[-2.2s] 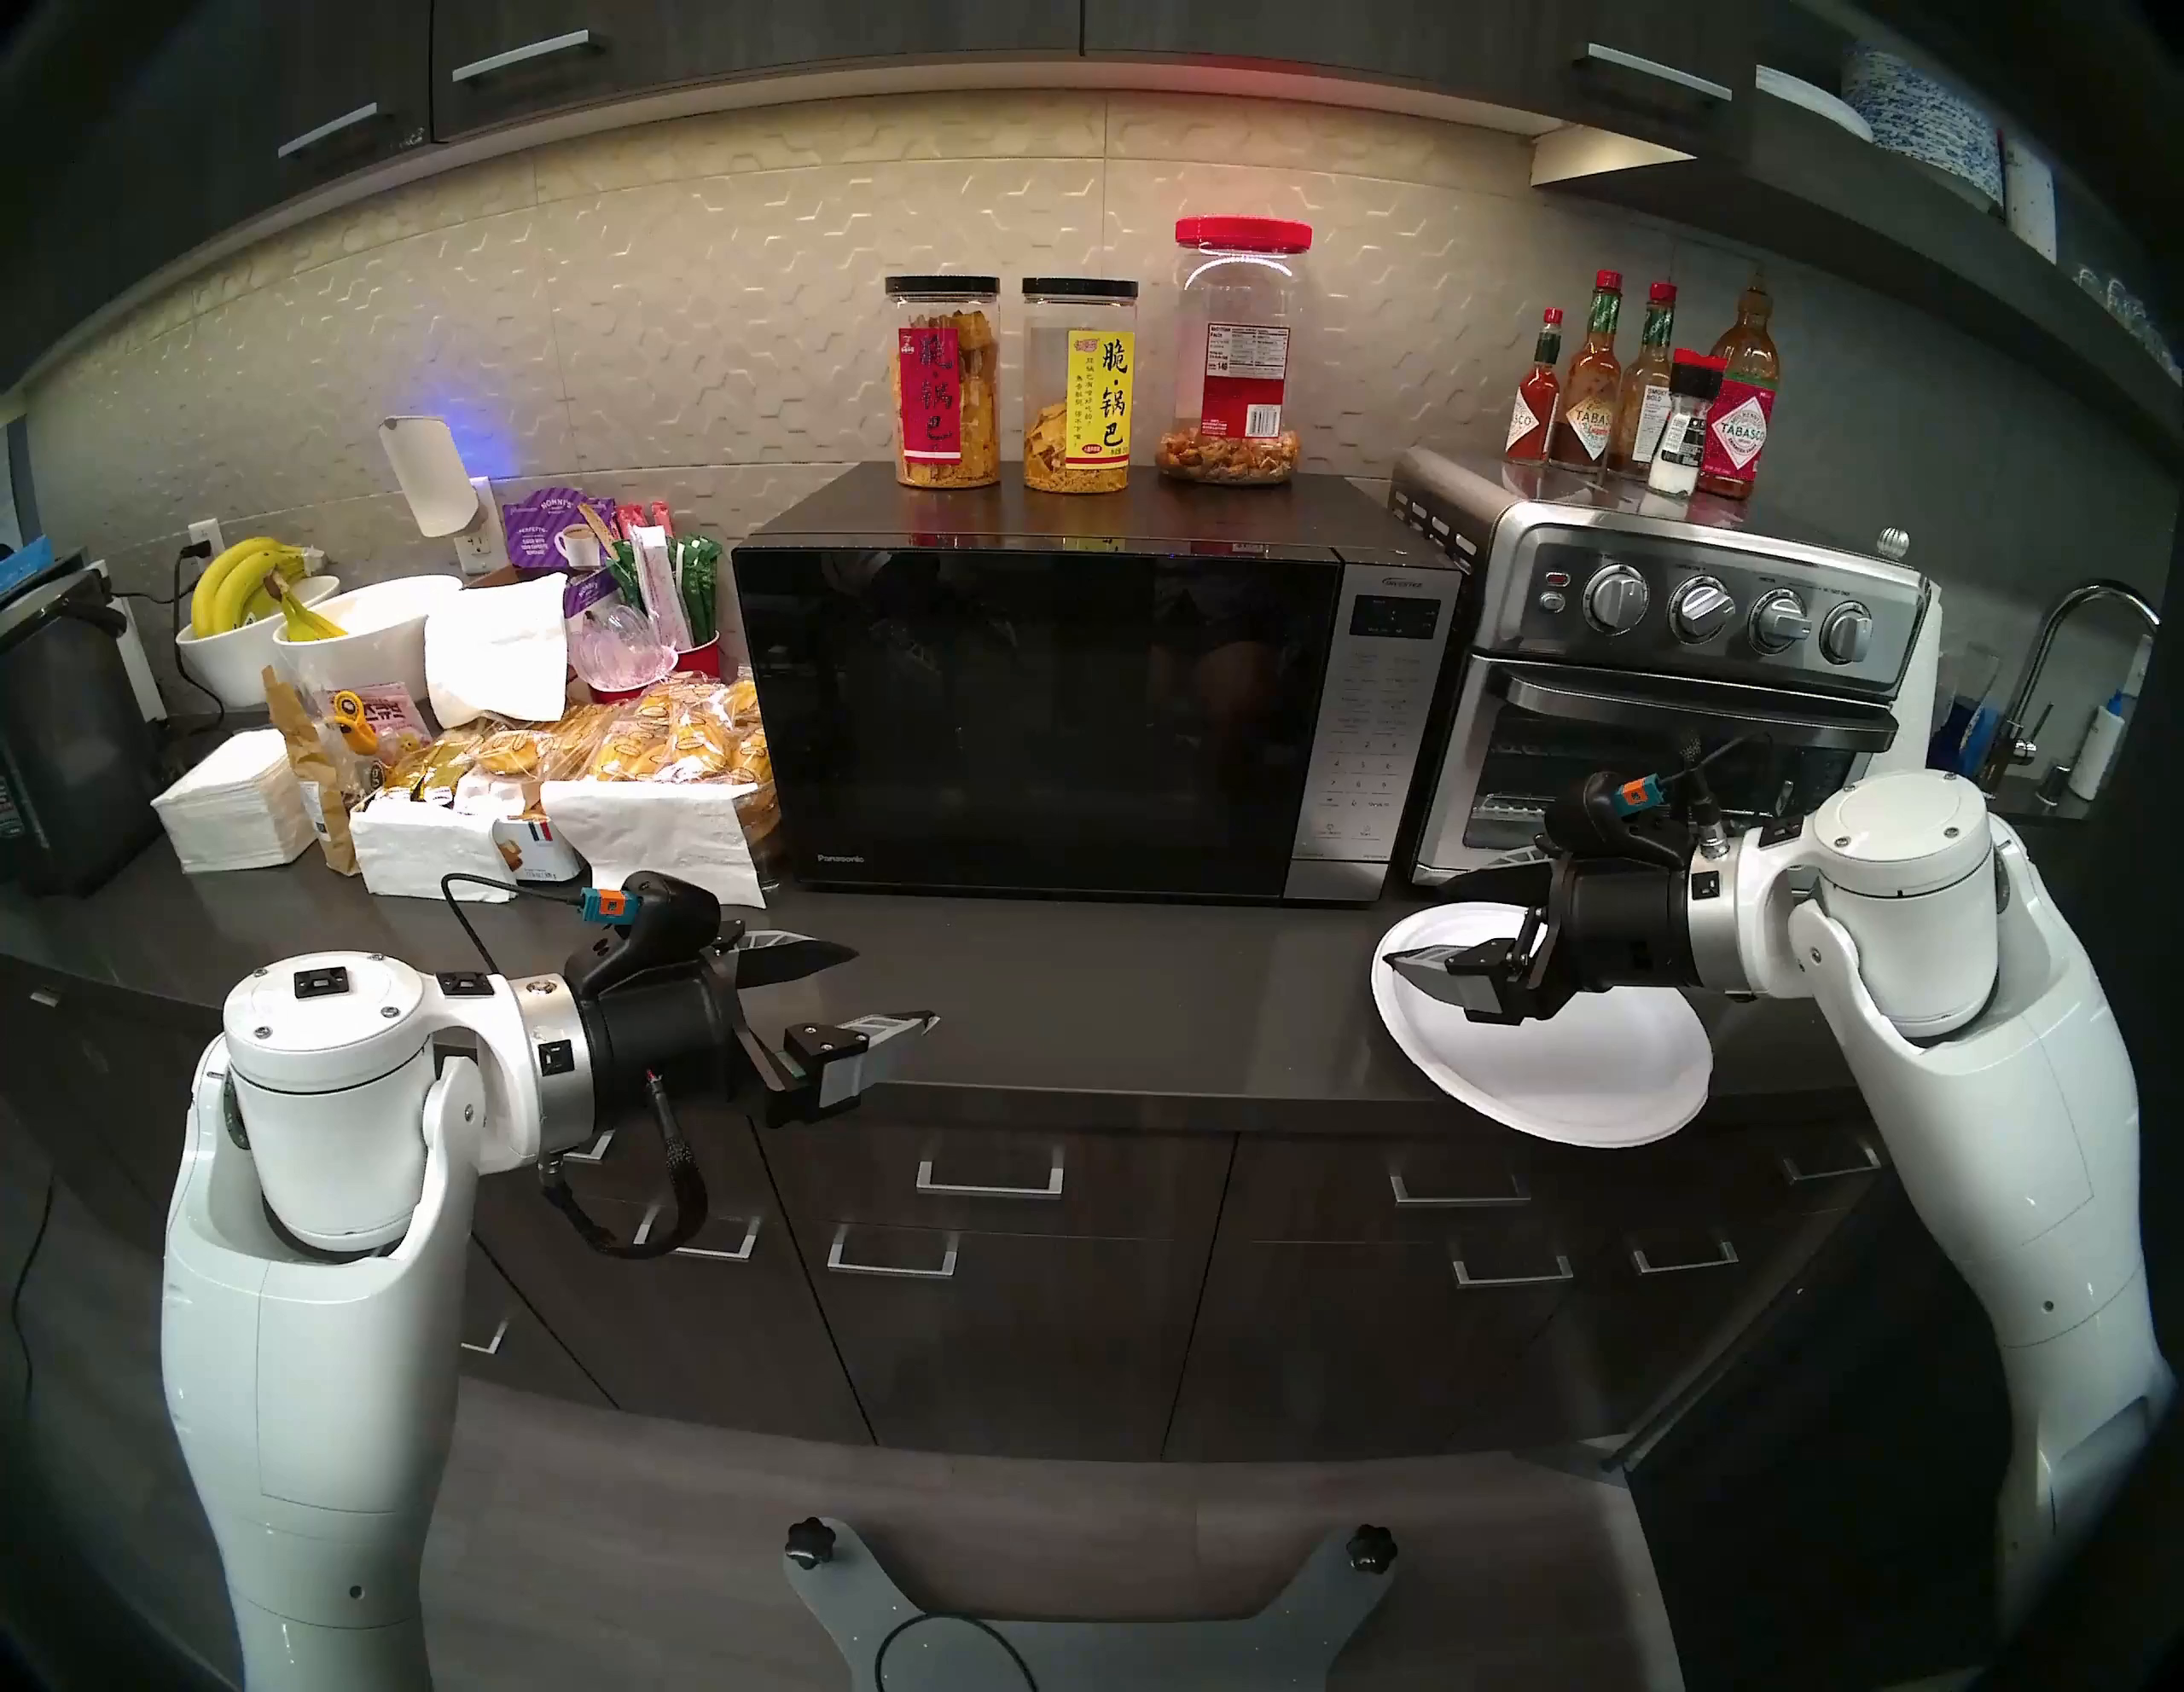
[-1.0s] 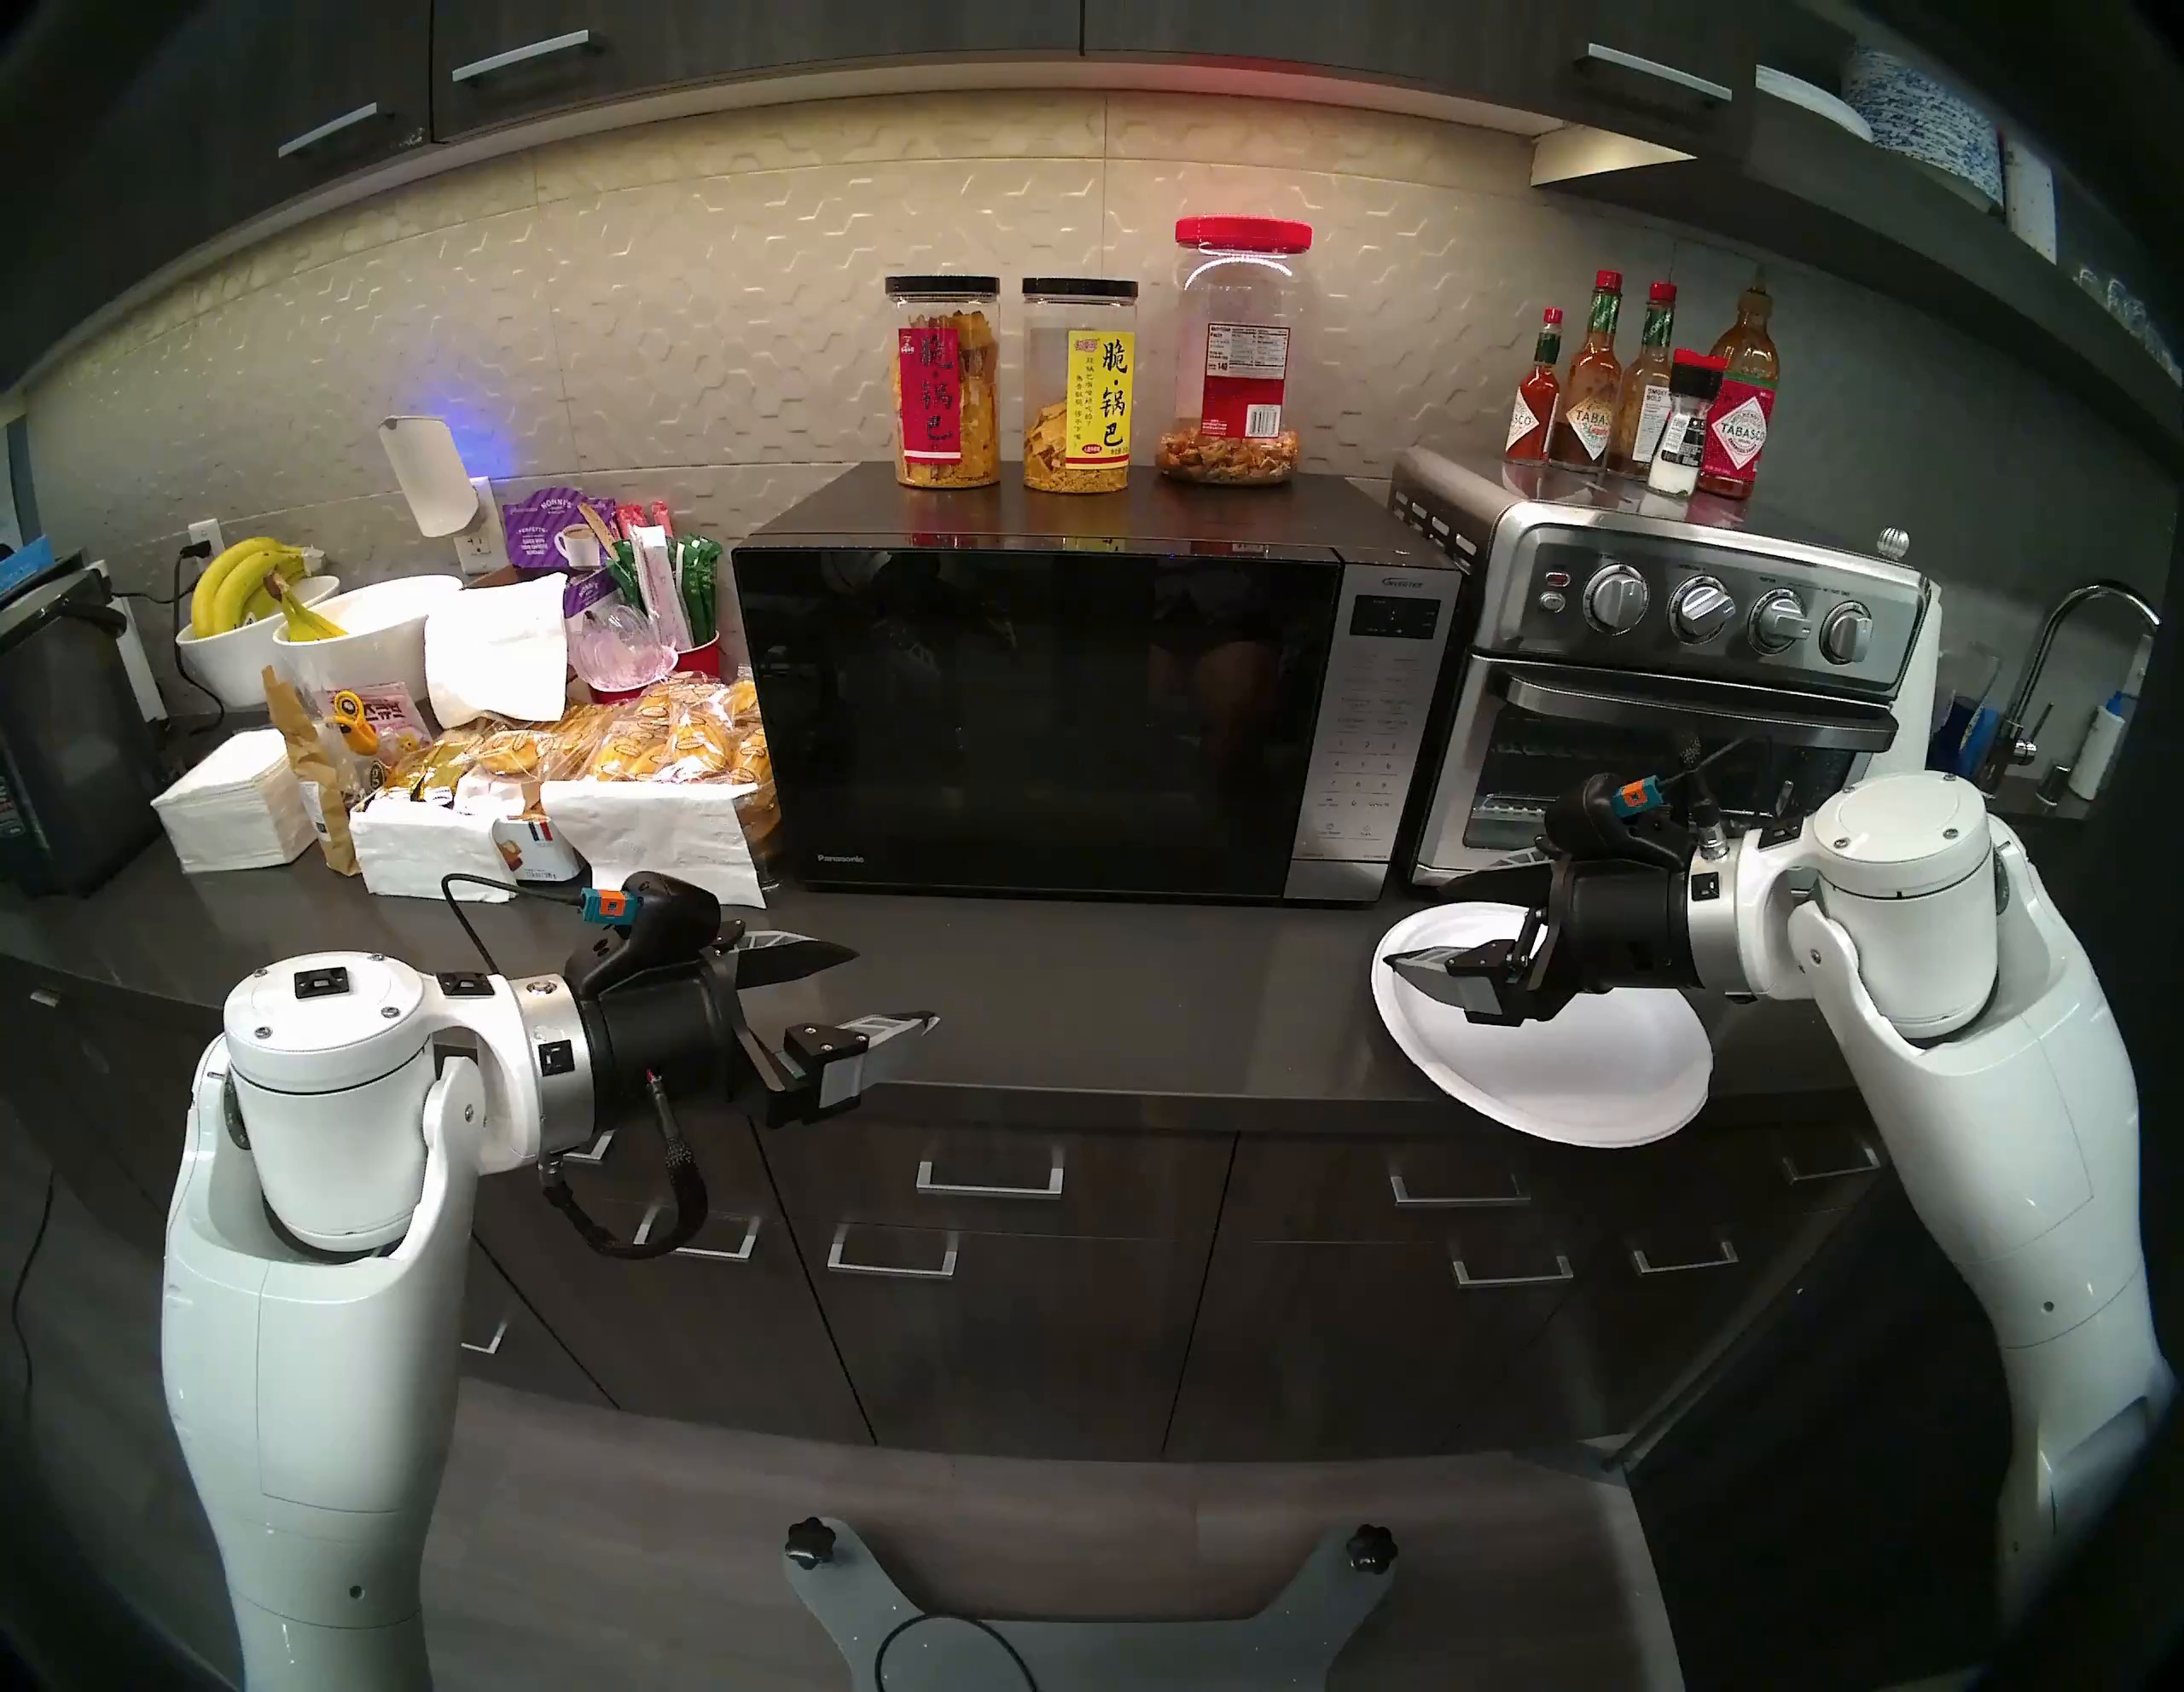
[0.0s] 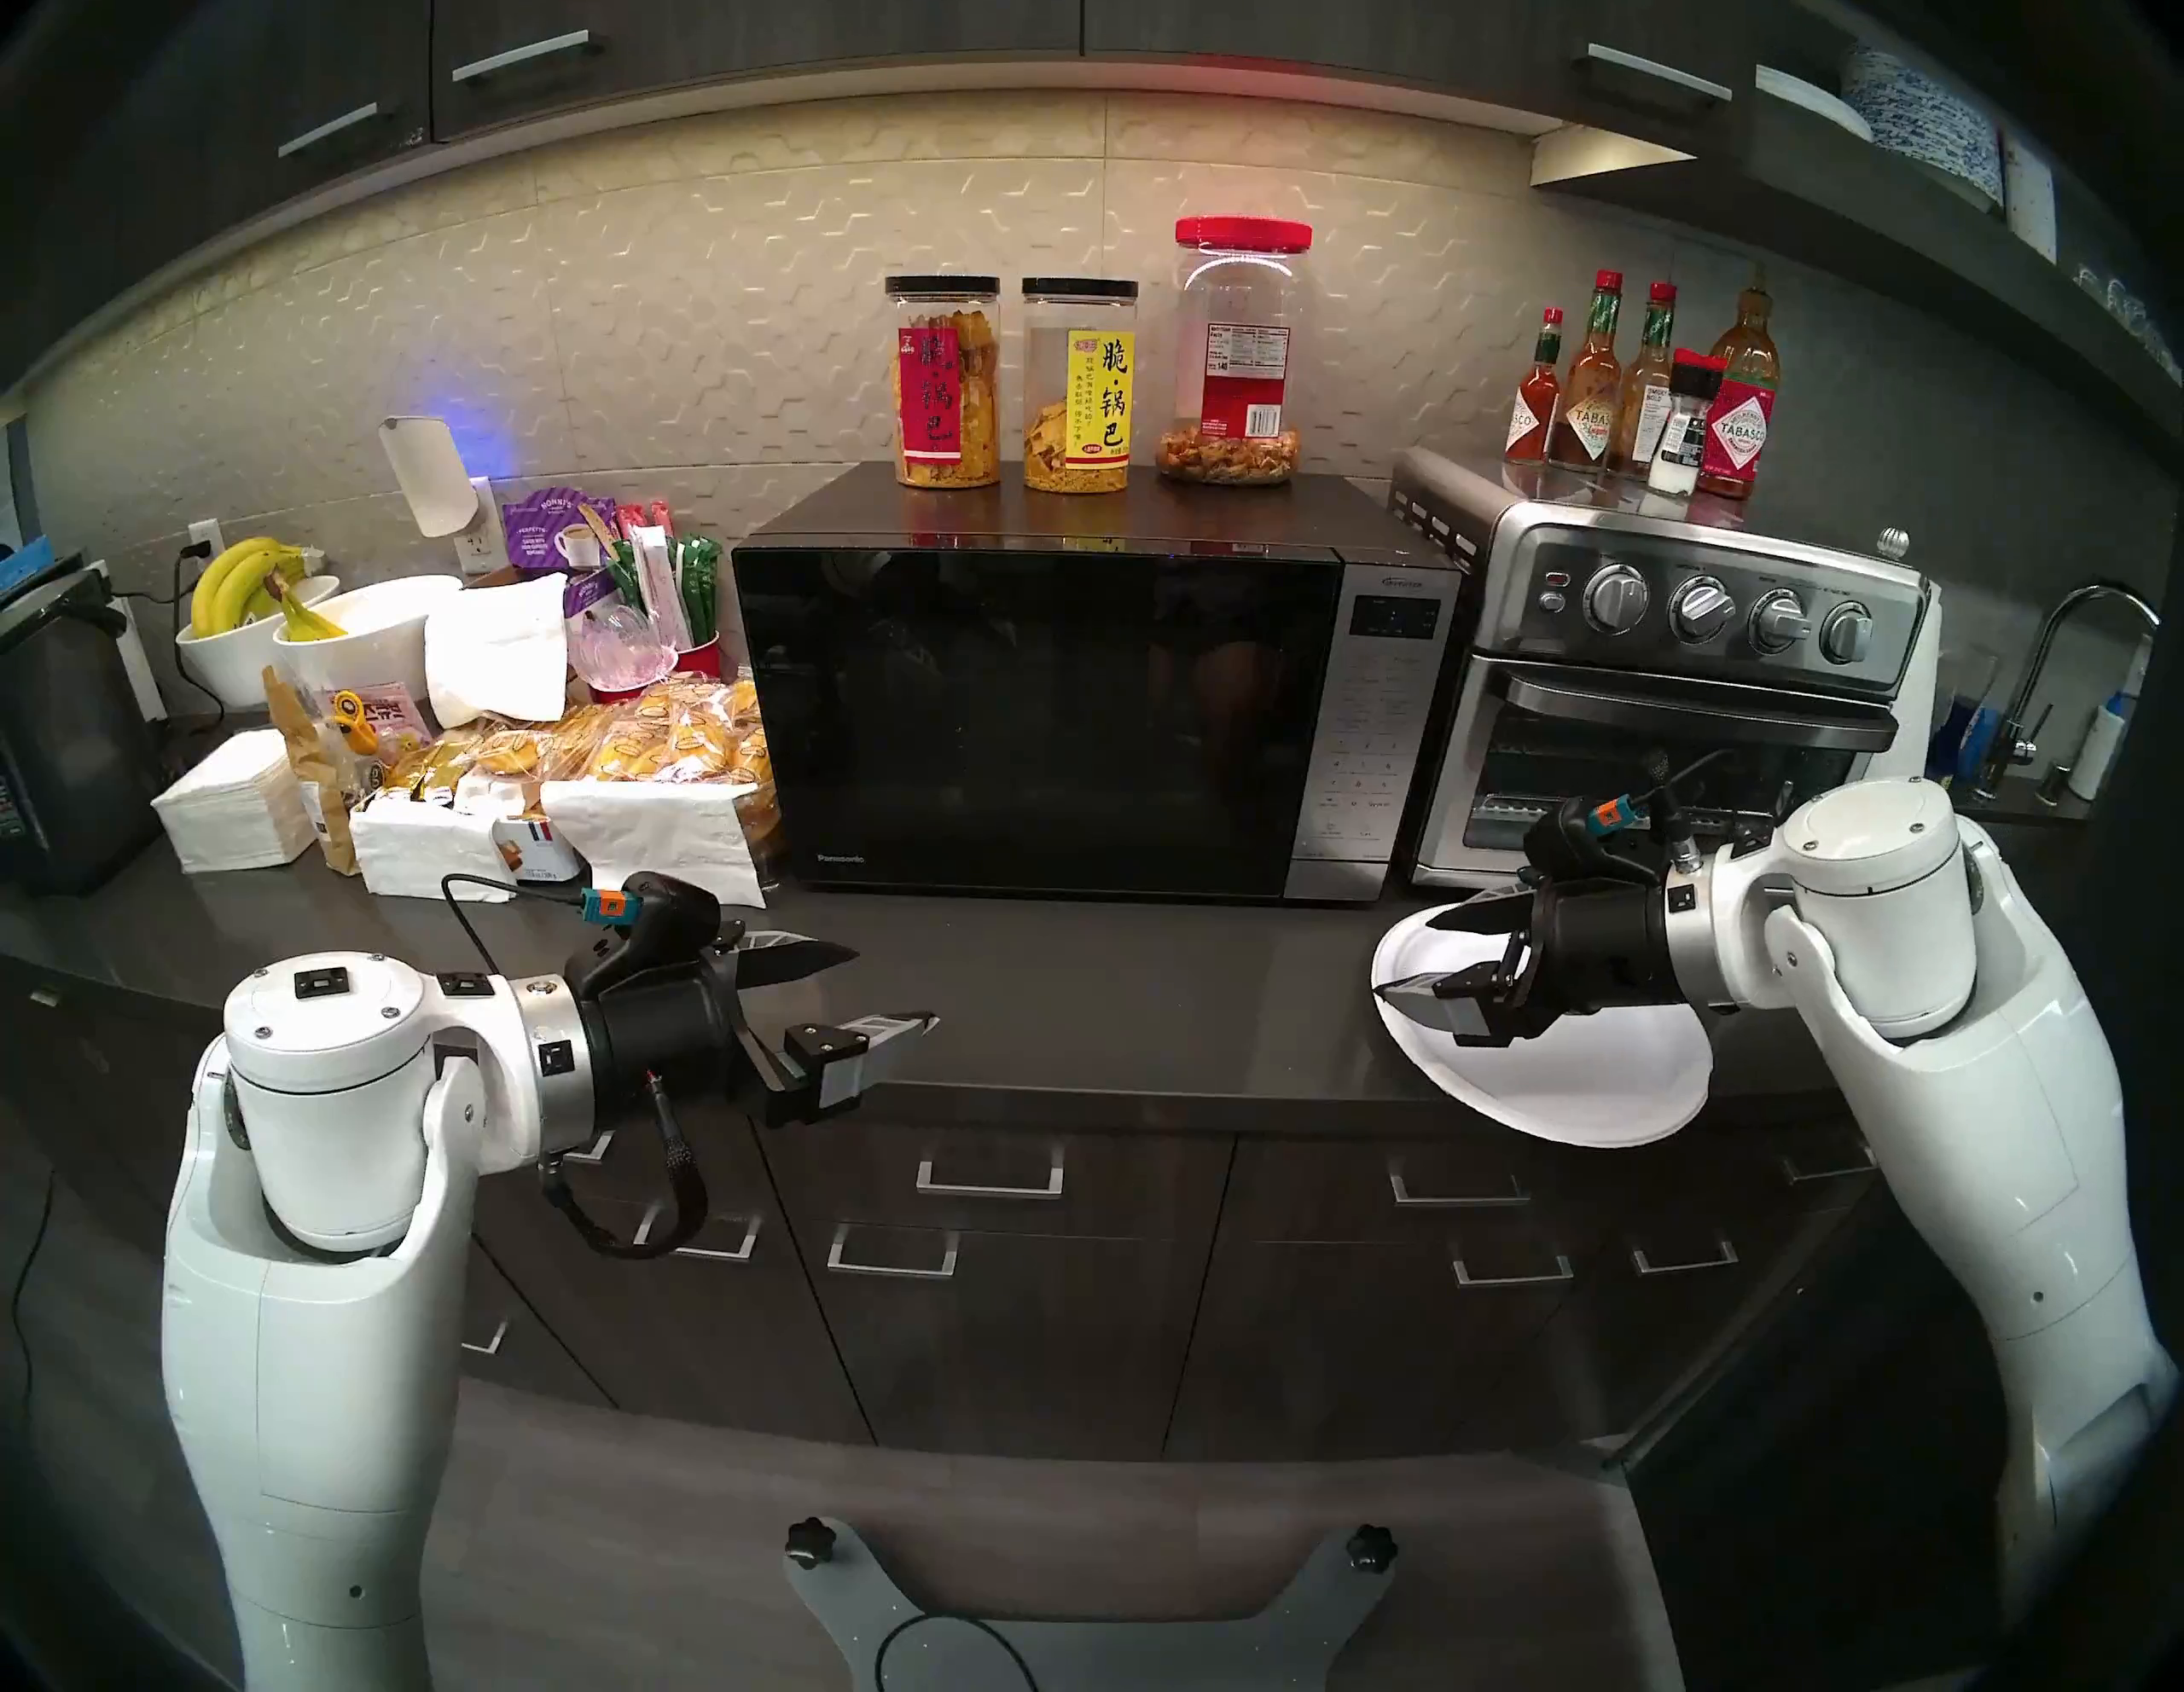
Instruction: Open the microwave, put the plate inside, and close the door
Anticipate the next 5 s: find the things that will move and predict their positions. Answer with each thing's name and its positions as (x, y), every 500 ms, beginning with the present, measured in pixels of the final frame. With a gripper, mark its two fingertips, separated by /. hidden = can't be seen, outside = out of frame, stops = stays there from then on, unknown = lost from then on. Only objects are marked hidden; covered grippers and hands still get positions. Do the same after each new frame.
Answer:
robot's right gripper: (1437, 932)/(1385, 998) (1427, 936)/(1383, 980) (1397, 946)/(1395, 948) (1396, 933)/(1393, 934) (1394, 915)/(1392, 916) (1378, 906)/(1376, 908) (1369, 914)/(1367, 915) (1379, 916)/(1377, 917) (1376, 915)/(1373, 916) stops

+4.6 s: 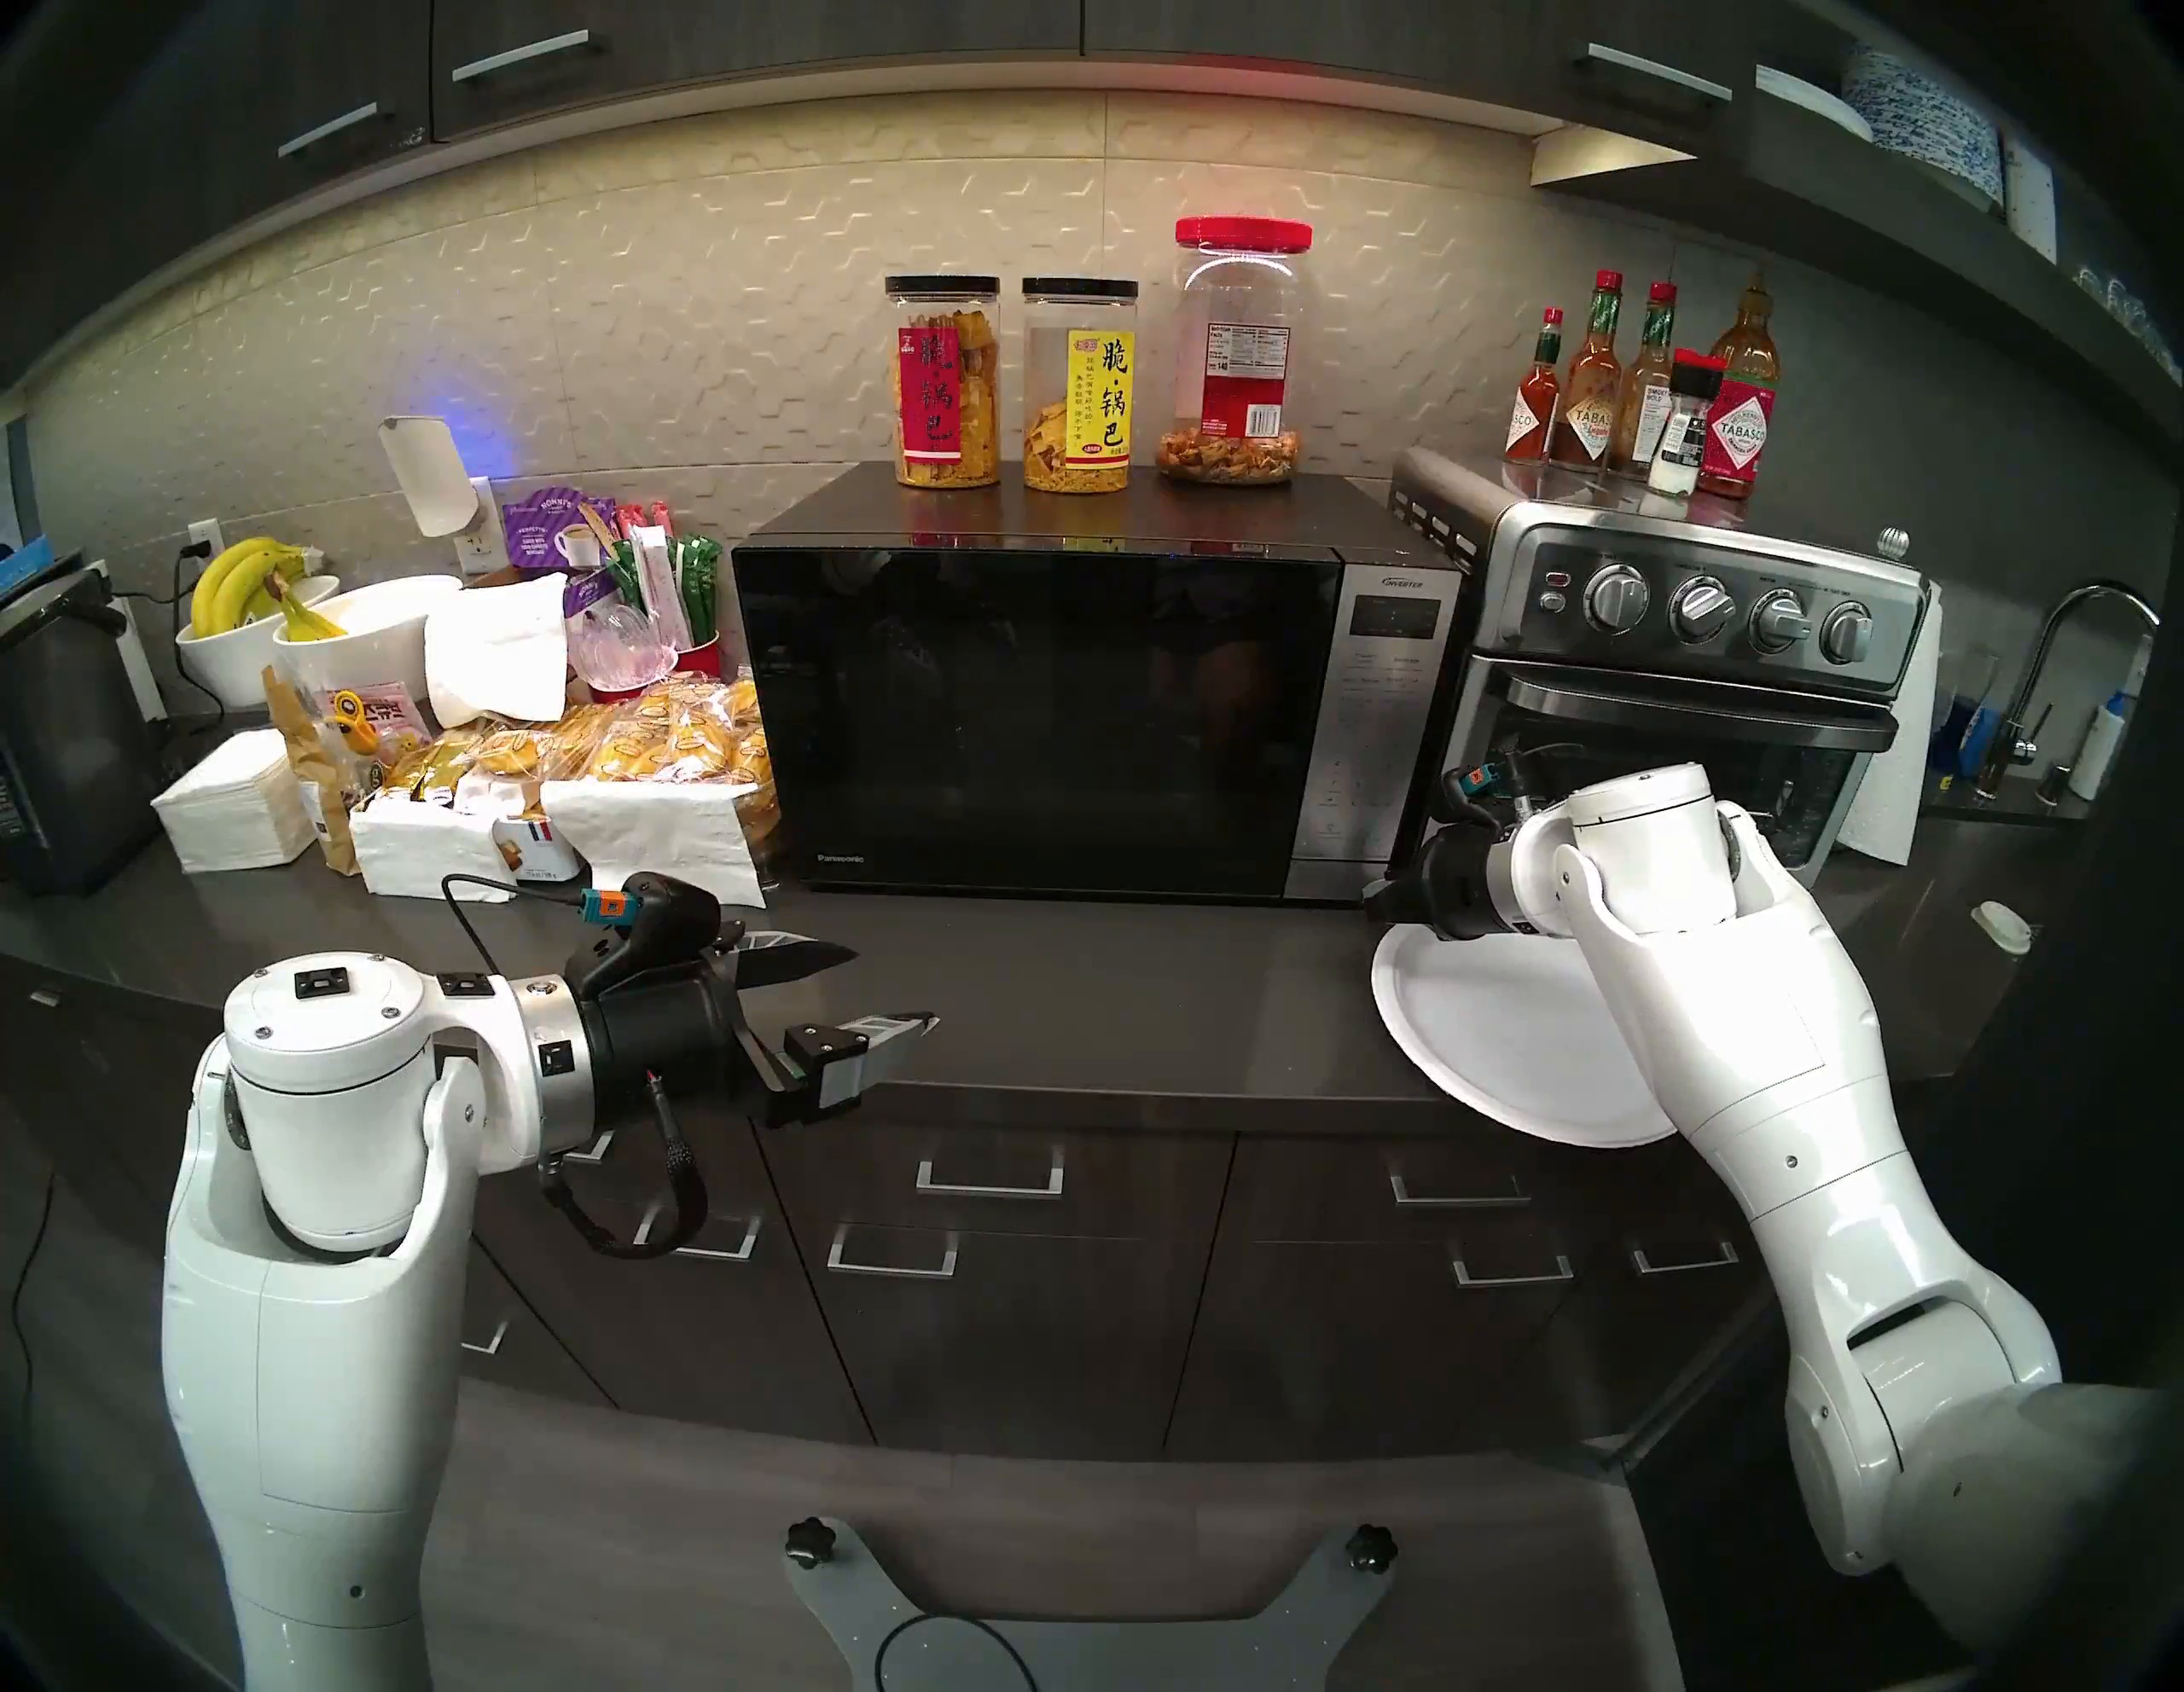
black microwave door: (1037, 723) (1037, 723) (1037, 723) (1037, 723) (1037, 723) (1037, 723) (1039, 737) (1037, 767) (1027, 791) stops
robot's left gripper: (850, 957)/(926, 1018) (850, 957)/(926, 1018) (850, 957)/(926, 1018) (850, 957)/(926, 1018) (850, 957)/(926, 1018) (850, 957)/(926, 1018) (850, 958)/(926, 1018) (850, 958)/(926, 1018) (830, 955)/(906, 1016) (769, 971)/(848, 1034) (676, 983)/(759, 1055)

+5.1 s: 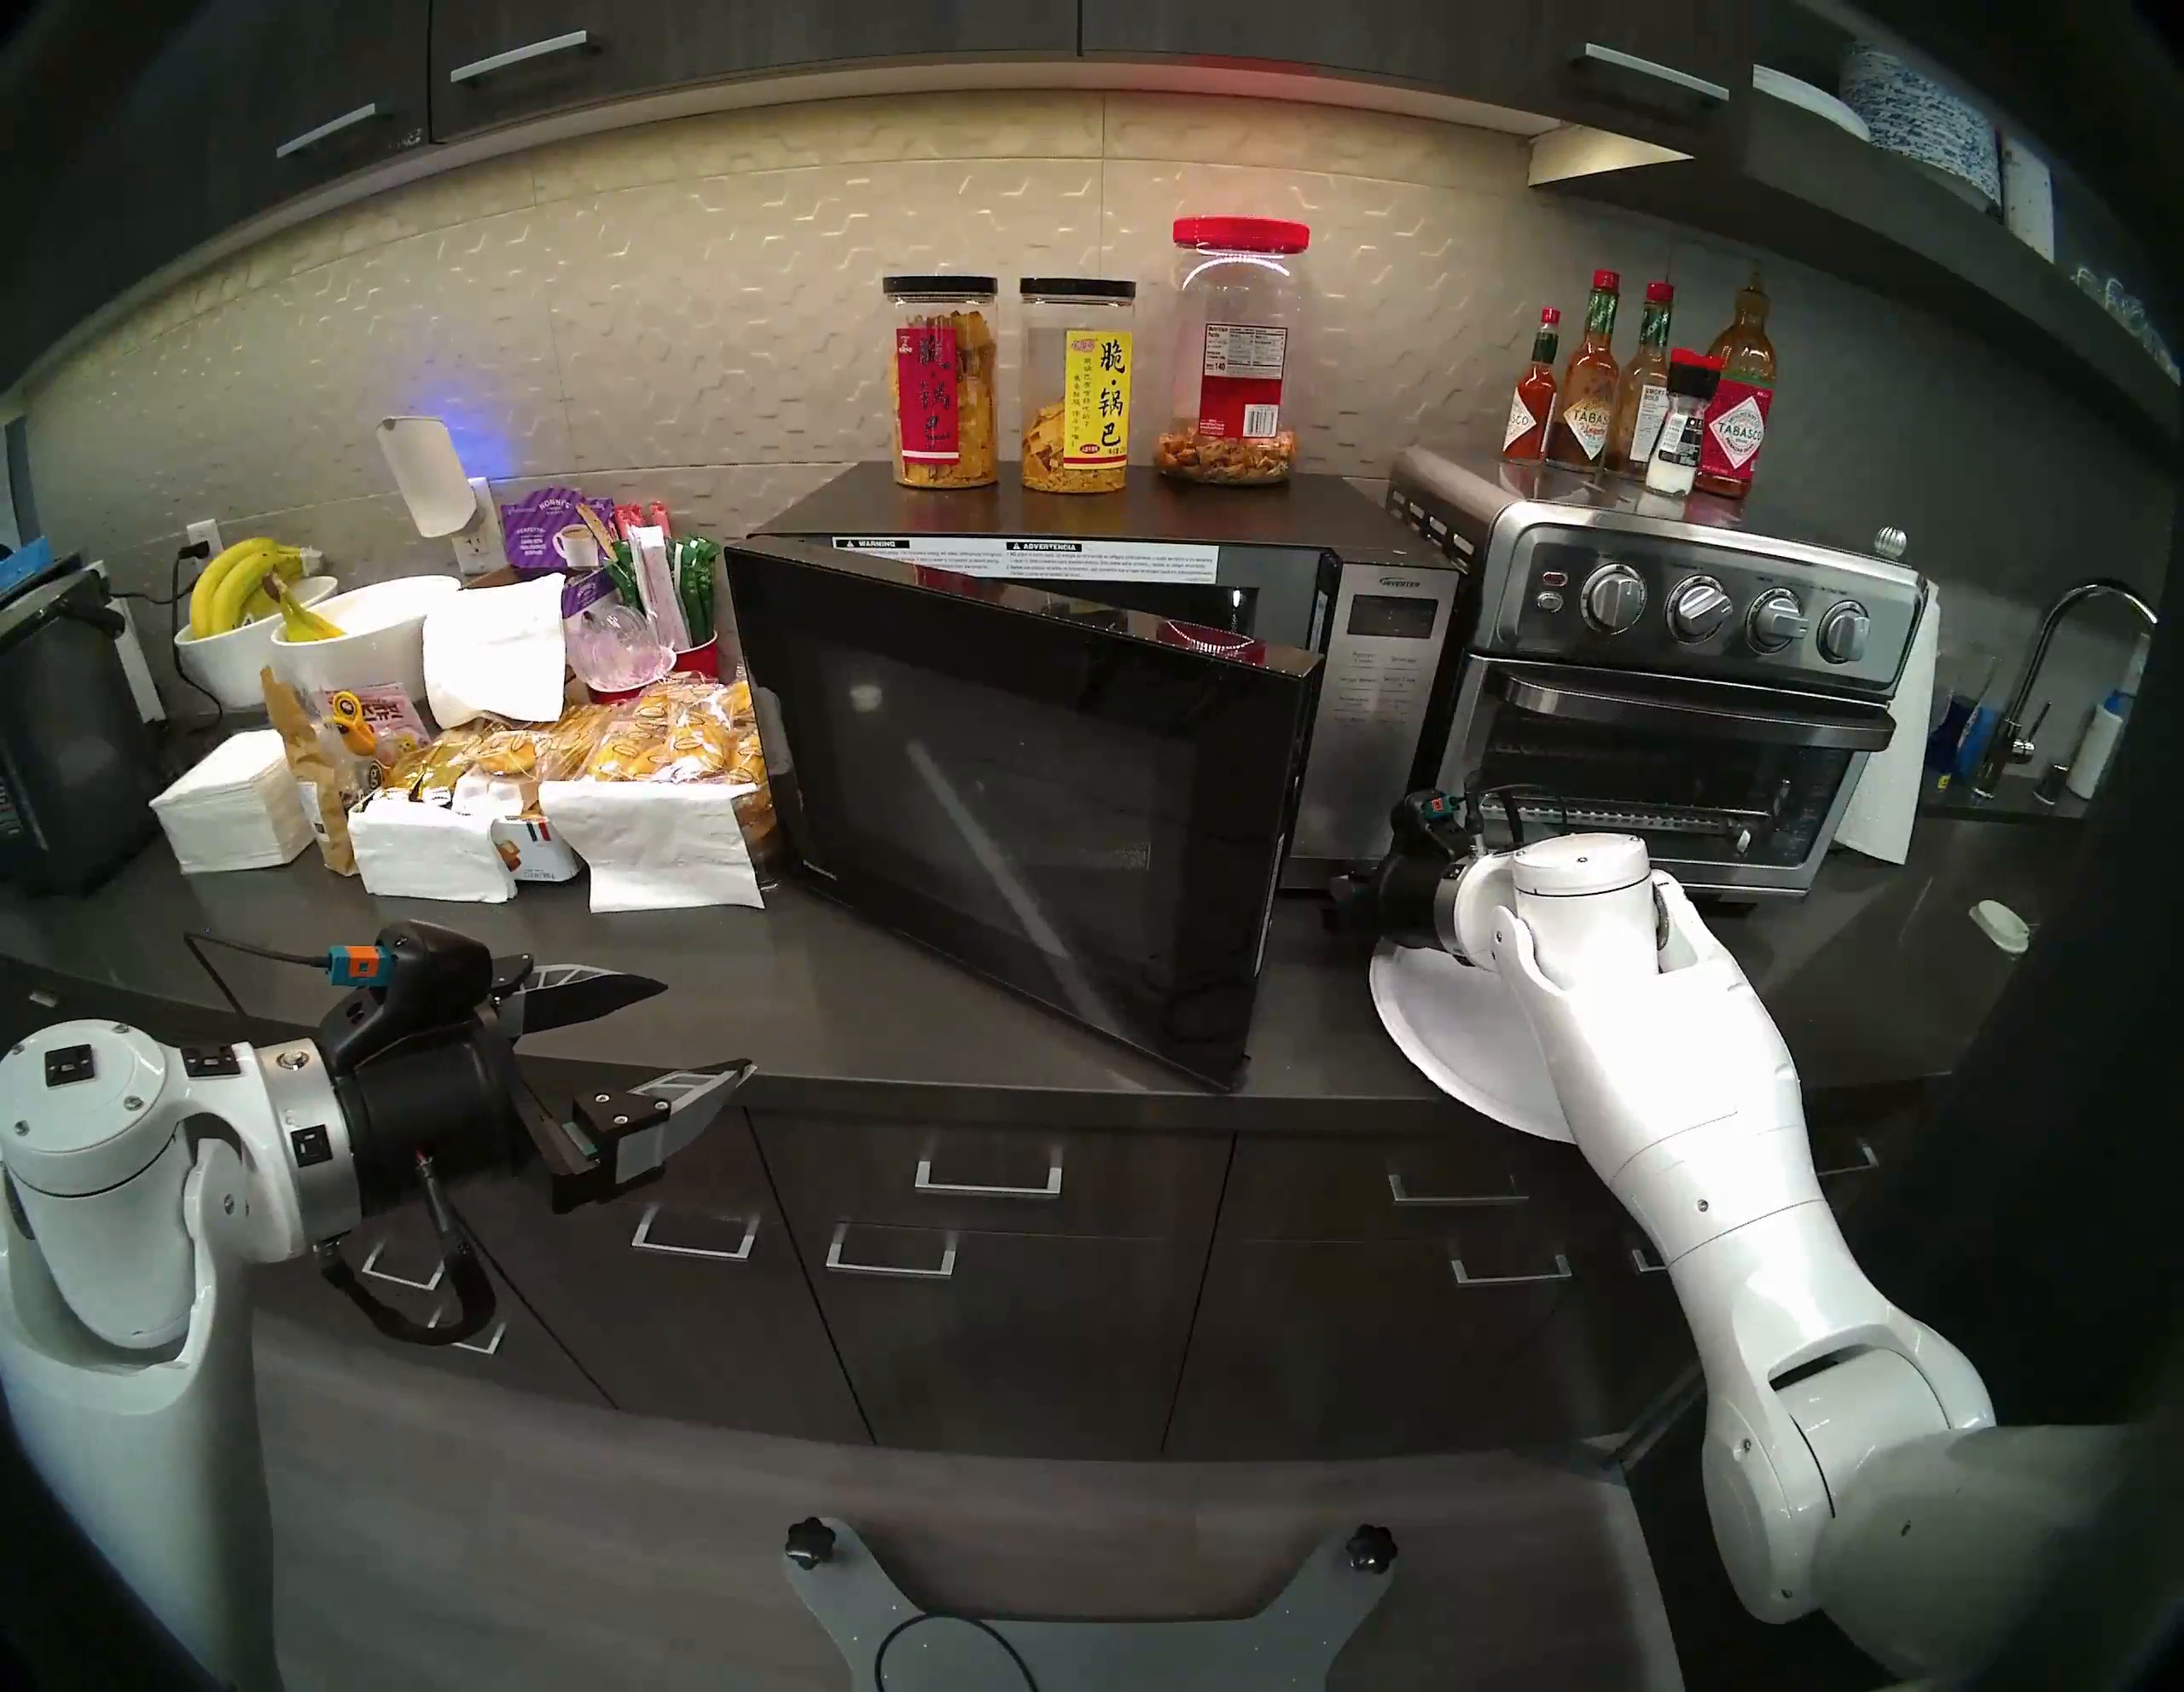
robot's left gripper: (656, 991)/(740, 1065) (546, 1035)/(632, 1123) stops
robot's right gripper: (1337, 884)/(1334, 885) (1337, 884)/(1334, 885) (1337, 884)/(1334, 885) (1330, 882)/(1319, 885) (1352, 874)/(1288, 896) (1390, 856)/(1320, 884) (1395, 890)/(1346, 913) (1367, 886)/(1361, 889) (1324, 870)/(1321, 872) (1301, 864)/(1299, 865) (1267, 877)/(1265, 879)

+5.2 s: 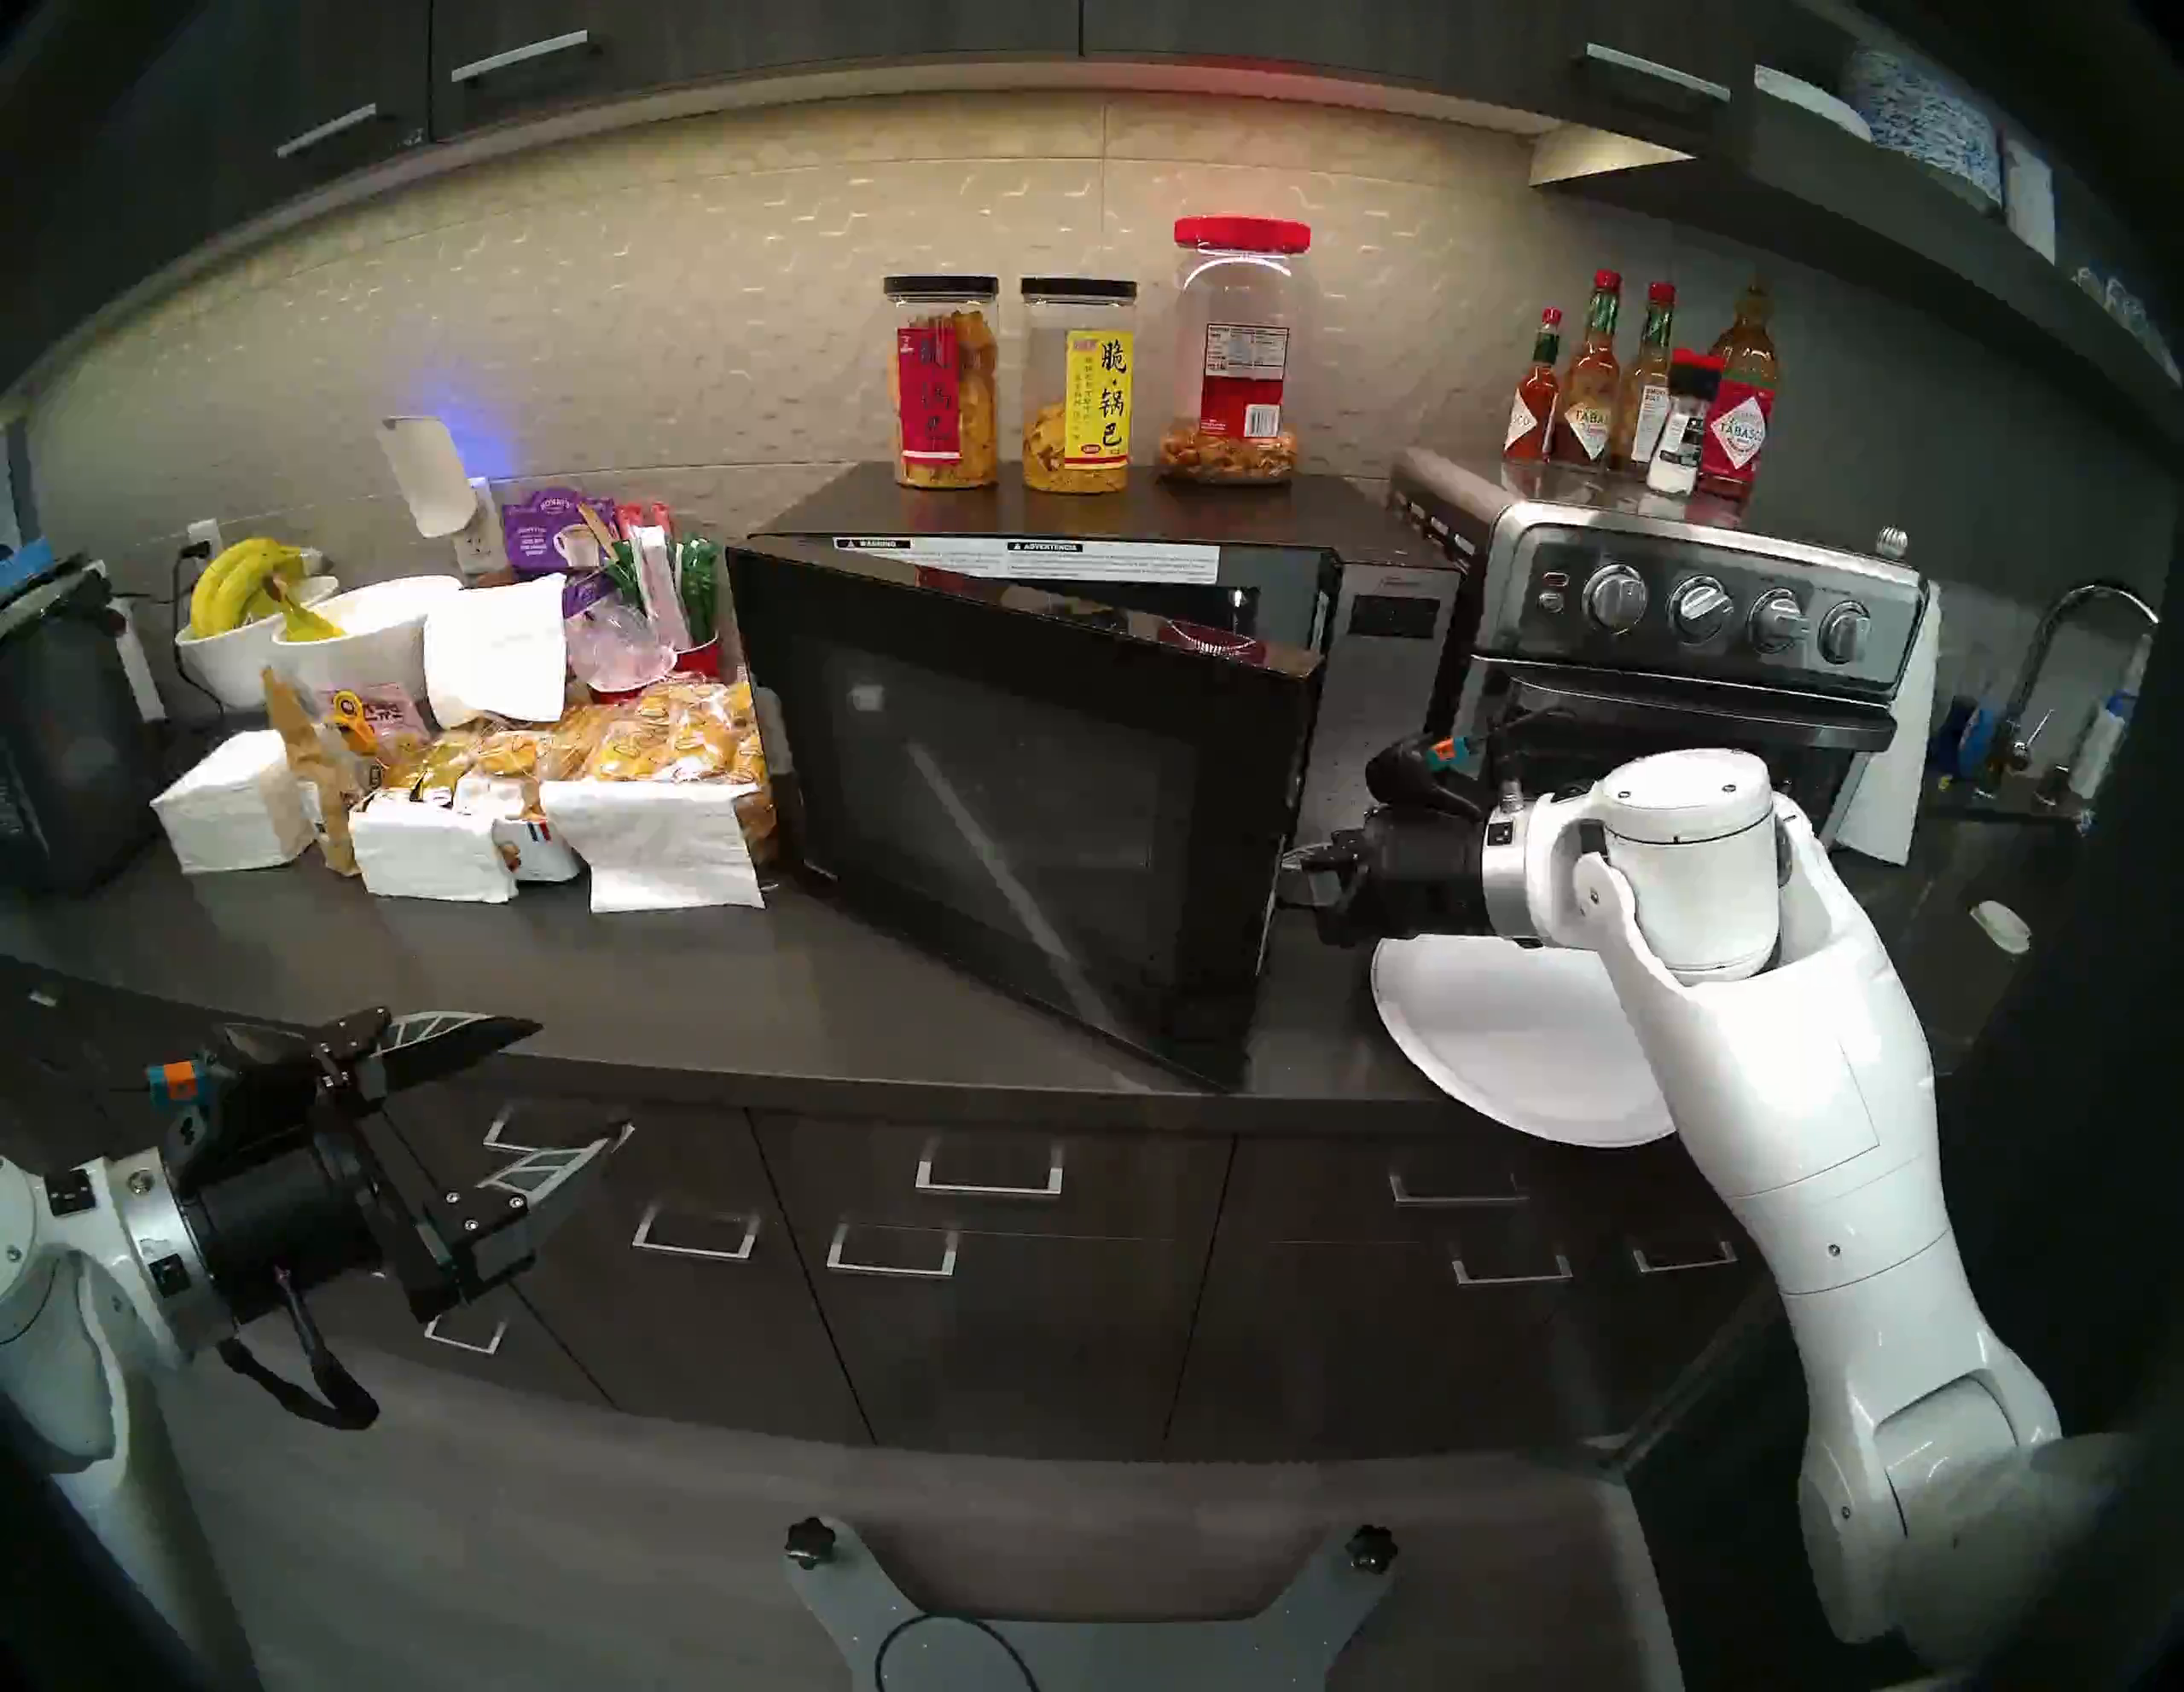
black microwave door: (1024, 795) (1019, 800) (1005, 813) (986, 831) (967, 849) (826, 889) (688, 921) (676, 919) stops
robot's right gripper: (1255, 878)/(1253, 880) (1230, 899)/(1229, 901) (1208, 936)/(1207, 938) (1166, 968)/(1164, 971) (1124, 981)/(1122, 984) (1128, 953)/(1090, 1035) (1127, 954)/(1089, 1039) (1136, 954)/(1098, 1039) (1223, 928)/(1176, 1003) (1336, 886)/(1286, 953) (1444, 904)/(1399, 967)

